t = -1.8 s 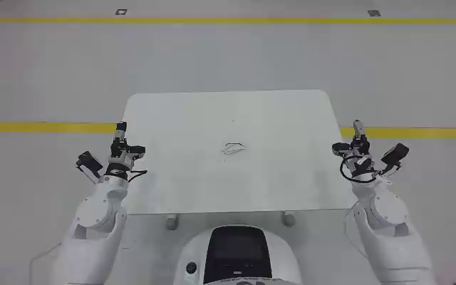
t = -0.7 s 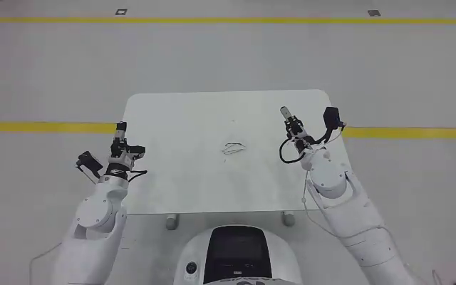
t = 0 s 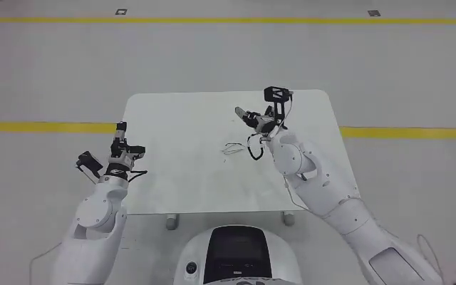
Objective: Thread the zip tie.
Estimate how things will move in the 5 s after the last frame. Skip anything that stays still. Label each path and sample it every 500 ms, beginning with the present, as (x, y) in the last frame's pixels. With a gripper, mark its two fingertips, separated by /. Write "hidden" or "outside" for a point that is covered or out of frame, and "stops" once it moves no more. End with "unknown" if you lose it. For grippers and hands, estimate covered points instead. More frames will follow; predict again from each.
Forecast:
black zip tie: (234, 144) (234, 144) (234, 144) (234, 144) (234, 144) (234, 144) (234, 145) (233, 150) (232, 155) (231, 162) (229, 168)
thin wire bundle: (232, 150) (232, 150) (232, 150) (232, 150) (232, 150) (232, 150) (232, 150) (232, 152) (232, 157) (231, 164) (230, 170)
robot's right gripper: (234, 110)/(267, 113) (222, 118)/(257, 112) (227, 138)/(252, 113) (227, 144)/(250, 118) (229, 153)/(247, 125) (231, 155)/(248, 125) (233, 152)/(241, 139) (234, 154)/(234, 153) (233, 158)/(233, 157) (231, 166)/(231, 166) (229, 173)/(229, 173)

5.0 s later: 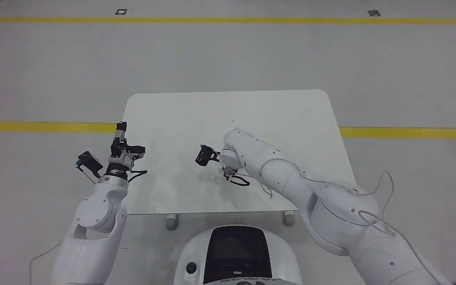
robot's right gripper: (229, 173)/(229, 173) (226, 179)/(227, 178) (229, 175)/(232, 168) (229, 176)/(231, 172) (228, 177)/(230, 174) (228, 180)/(231, 173) (230, 178)/(231, 176) (230, 177)/(231, 177) (229, 178)/(229, 177) stops

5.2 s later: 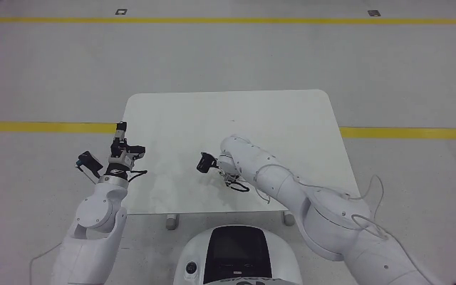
black zip tie: (228, 172) (228, 172) (227, 173) (224, 173) (219, 172) (212, 172) (204, 168) (198, 159) (196, 150) (193, 140) (191, 138)
robot's left gripper: (138, 148)/(121, 123) (138, 148)/(121, 123) (138, 148)/(121, 123) (138, 148)/(121, 123) (138, 148)/(121, 123) (138, 148)/(121, 123) (138, 148)/(121, 123) (138, 148)/(121, 123) (138, 147)/(122, 123) (148, 148)/(142, 128) (167, 154)/(160, 135)
robot's right gripper: (231, 180)/(231, 180) (230, 178)/(230, 178) (228, 180)/(228, 179) (225, 177)/(225, 177) (219, 175)/(220, 175) (212, 175)/(212, 175) (209, 175)/(210, 175) (194, 157)/(194, 157) (193, 149)/(193, 149) (191, 140)/(191, 140) (191, 137)/(192, 137)

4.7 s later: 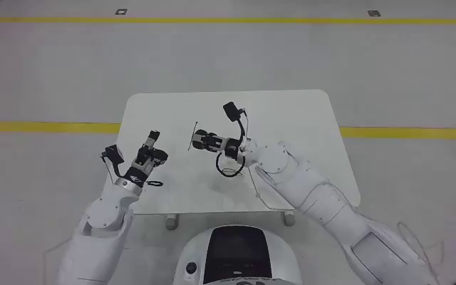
black zip tie: (192, 136) (190, 139) (188, 142) (190, 143) (191, 144) (191, 143) (189, 146) (187, 146) (184, 147) (178, 157) (177, 169)
robot's left gripper: (162, 152)/(155, 132) (175, 155)/(164, 136) (181, 157)/(168, 138) (181, 157)/(169, 137) (184, 152)/(179, 143) (184, 154)/(181, 146) (183, 152)/(183, 152) (181, 154)/(181, 154) (178, 153)/(178, 153) (165, 167)/(165, 166) (166, 177)/(165, 177)
robot's right gripper: (192, 137)/(192, 137) (189, 140)/(190, 140) (188, 142)/(188, 142) (190, 144)/(190, 144) (190, 145)/(190, 145) (190, 144)/(191, 144) (189, 147)/(189, 147) (190, 141)/(201, 151) (193, 138)/(208, 158) (196, 144)/(206, 168) (193, 145)/(199, 173)

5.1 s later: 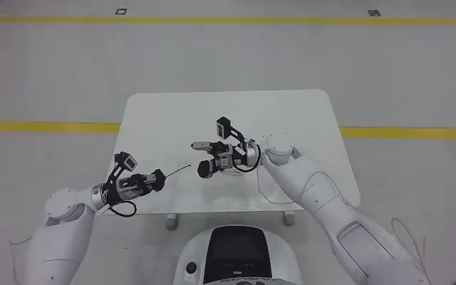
robot's left gripper: (165, 176)/(165, 176) (168, 178)/(168, 178) (169, 178)/(169, 178) (169, 178)/(169, 178) (169, 178)/(169, 178) (172, 185)/(163, 172) (174, 190)/(158, 167) (180, 189)/(161, 165) (183, 186)/(164, 162) (181, 173)/(178, 168) (180, 171)/(179, 170)
robot's right gripper: (193, 143)/(199, 172) (196, 145)/(200, 174) (193, 161)/(195, 171) (193, 166)/(194, 172) (193, 169)/(193, 170) (195, 163)/(195, 164) (191, 164)/(191, 165) (184, 168)/(184, 168) (180, 166)/(180, 166) (183, 167)/(183, 168) (183, 171)/(183, 171)

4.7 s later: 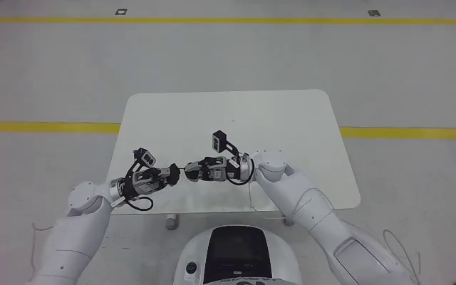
black zip tie: (175, 169) (174, 172) (173, 174) (172, 177) (170, 178) (170, 181) (152, 160) (147, 151) (144, 146) stops
robot's left gripper: (179, 170)/(179, 170) (183, 176)/(175, 166) (181, 175)/(176, 168) (181, 175)/(177, 171) (178, 175)/(178, 174) (179, 178)/(179, 178) (159, 155)/(159, 155) (153, 145)/(153, 145) (150, 140)/(149, 140) stops
robot's right gripper: (184, 169)/(184, 170) (183, 171)/(183, 171) (181, 174)/(181, 175) (181, 177)/(181, 178) (183, 172)/(183, 178) (196, 149)/(196, 178) (201, 141)/(205, 166) (202, 141)/(212, 160) (201, 155)/(231, 153) (208, 163)/(239, 152) (211, 169)/(240, 151)

